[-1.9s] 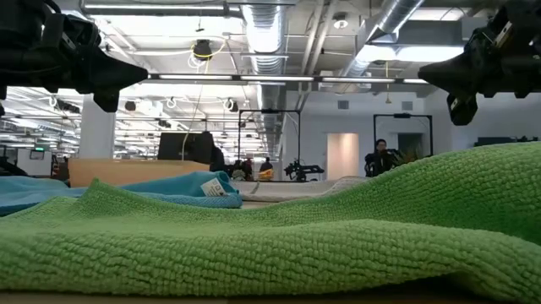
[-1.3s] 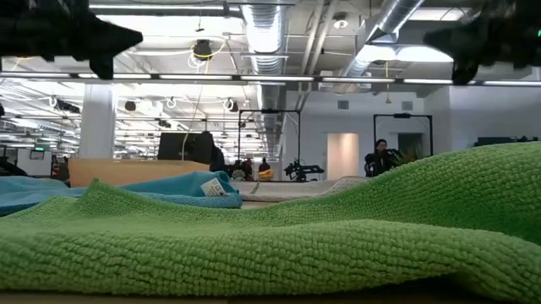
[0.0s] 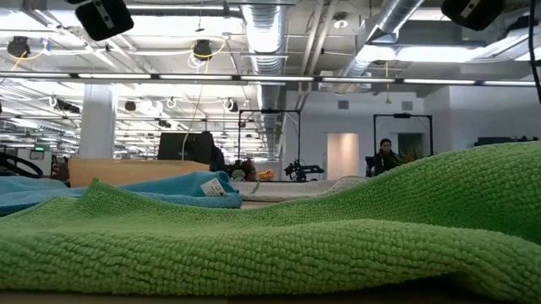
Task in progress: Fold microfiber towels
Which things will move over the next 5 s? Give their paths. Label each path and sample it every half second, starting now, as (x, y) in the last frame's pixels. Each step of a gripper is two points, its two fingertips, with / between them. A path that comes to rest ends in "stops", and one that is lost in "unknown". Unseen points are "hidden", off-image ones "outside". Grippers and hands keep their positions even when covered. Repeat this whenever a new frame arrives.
green microfiber towel: (296, 236) (296, 236) (296, 236) (296, 236) (296, 236) (296, 236) (296, 236) (296, 236) (300, 234) (310, 227) (322, 217)
robot's left gripper: outside outside outside outside outside outside outside outside (106, 15)/(106, 15) (148, 32)/(146, 30) (126, 109)/(110, 90)

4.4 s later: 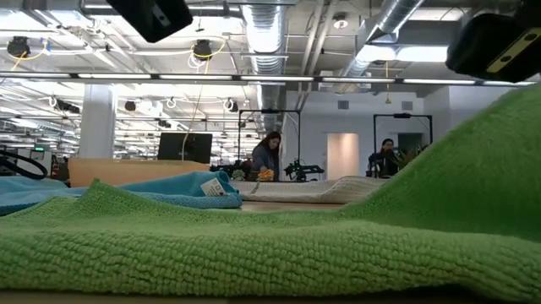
green microfiber towel: (306, 230) (322, 217) (323, 215) (323, 215) (321, 216) (318, 219) (313, 220) (311, 219) (293, 193) (270, 160) (282, 143)
robot's left gripper: (146, 28)/(145, 28) (134, 83)/(117, 63) (116, 145)/(102, 123) (121, 152)/(103, 130) (100, 197)/(75, 181) (70, 219)/(46, 205) (78, 184)/(76, 183) (69, 183)/(69, 183) (77, 94)/(77, 94) (94, 17)/(94, 17) (184, 28)/(184, 28)
robot's right gripper: outside outside outside outside outside outside outside (538, 43)/(536, 44) (526, 29)/(525, 30) (495, 44)/(495, 44) (420, 71)/(420, 71)

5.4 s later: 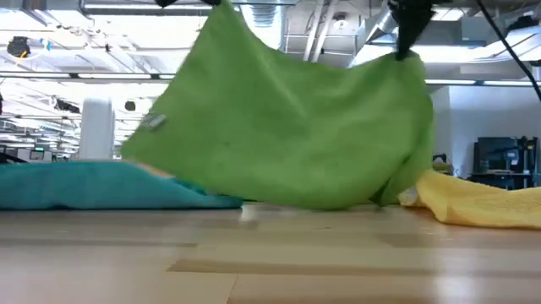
green microfiber towel: (292, 128) (301, 114) (298, 106) (283, 128) (292, 95) (286, 110) (289, 114) (292, 122) (292, 148) (275, 167) (278, 169)
robot's left gripper: (220, 3)/(220, 3) outside outside (205, 17)/(205, 17) outside (169, 17)/(169, 17) outside (63, 27)/(63, 27) (112, 81)/(112, 81) (126, 113)/(126, 113) (134, 120)/(134, 120)
robot's right gripper: (398, 56)/(398, 56) (422, 29)/(422, 29) (453, 12)/(452, 12) (394, 49)/(394, 49) (377, 23)/(377, 23) (402, 44)/(402, 44) (445, 39)/(445, 39) (477, 80)/(477, 80) (440, 113)/(440, 113) (392, 126)/(392, 126) (385, 129)/(385, 130)

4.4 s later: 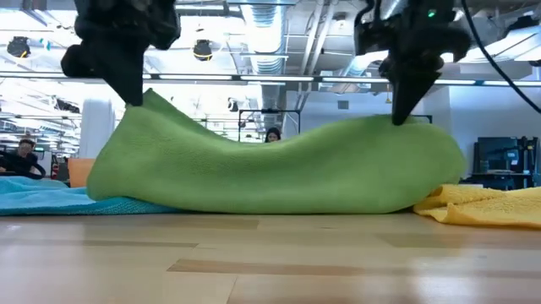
green microfiber towel: (275, 167) (275, 165) (292, 186) (289, 189) (286, 192) (283, 194) (283, 194) (283, 194) (283, 194) (279, 191) (286, 184)
robot's left gripper: (134, 108)/(134, 108) (132, 119)/(132, 119) (138, 121)/(144, 119) (144, 109)/(148, 99) (113, 142)/(95, 145) (120, 178)/(104, 189) (126, 159)/(110, 169) (121, 183)/(107, 195) (119, 199)/(111, 204) (111, 177)/(111, 177) (176, 131)/(176, 131)
robot's right gripper: (395, 124)/(395, 124) (386, 129)/(385, 129) (385, 130)/(383, 130) (384, 115)/(383, 118) (384, 64)/(380, 73) (391, 43)/(385, 56) (391, 44)/(385, 57) (391, 45)/(385, 57) (390, 45)/(385, 57) (390, 45)/(385, 57) (397, 41)/(391, 53)

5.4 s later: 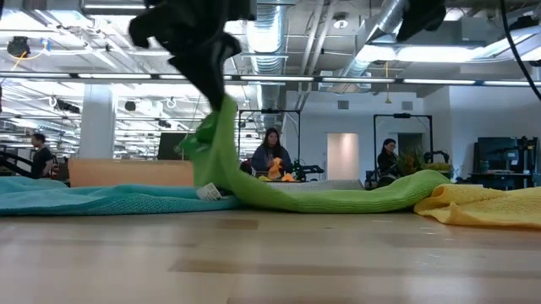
green microfiber towel: (292, 179) (314, 175) (347, 169) (352, 173) (358, 177) (363, 182) (366, 182) (365, 192) stops
robot's left gripper: (227, 105)/(227, 105) (292, 102)/(292, 102) (351, 88)/(351, 88) (356, 92)/(356, 92) (371, 110)/(371, 110) (387, 128)/(387, 128) (394, 133)/(400, 133) (397, 129)/(408, 127) (295, 128)/(302, 127) (228, 123)/(234, 120) (194, 67)/(201, 61)
robot's right gripper: (405, 27)/(400, 39) (415, 21)/(410, 34) (431, 23)/(424, 35) (434, 24)/(427, 36) (439, 28)/(432, 39) (441, 29)/(434, 40) (444, 31)/(436, 42) (444, 31)/(436, 42) (447, 29)/(438, 40) (463, 17)/(449, 30) (466, 15)/(451, 29)

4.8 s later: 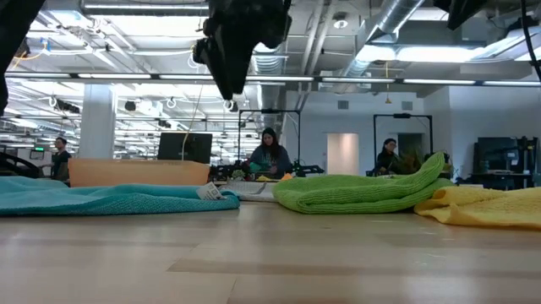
green microfiber towel: (365, 192) (365, 192) (365, 192) (365, 192) (365, 192) (365, 192) (366, 192) (367, 192) (372, 188) (367, 170) (292, 135)
robot's left gripper: (226, 95)/(234, 89) (193, 30)/(204, 21) (210, 104)/(227, 90) (263, 173)/(280, 156) (269, 193)/(287, 179) (277, 203)/(295, 189) (282, 202)/(298, 188) (293, 193)/(294, 192) (313, 167)/(313, 167) (322, 126)/(322, 125) (285, 76)/(285, 76)
robot's right gripper: (466, 15)/(451, 29) (466, 16)/(450, 29) (466, 15)/(450, 28) (458, 19)/(444, 31) (452, 24)/(441, 36) stops

